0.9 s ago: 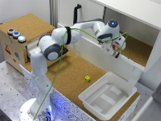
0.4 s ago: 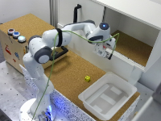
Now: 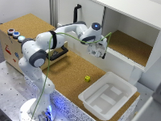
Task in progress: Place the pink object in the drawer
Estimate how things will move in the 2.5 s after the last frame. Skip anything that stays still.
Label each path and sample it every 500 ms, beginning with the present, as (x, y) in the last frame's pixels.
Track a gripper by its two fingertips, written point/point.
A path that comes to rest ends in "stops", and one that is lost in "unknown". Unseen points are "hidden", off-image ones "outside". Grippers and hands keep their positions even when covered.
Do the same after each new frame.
pink cube: hidden hidden (69, 41) (61, 40) (53, 40) (50, 41)
gripper: (96, 48)/(93, 46) (86, 44)/(82, 44) (75, 40)/(71, 40) (63, 37)/(59, 38) (55, 38)/(52, 39) (52, 39)/(49, 41)

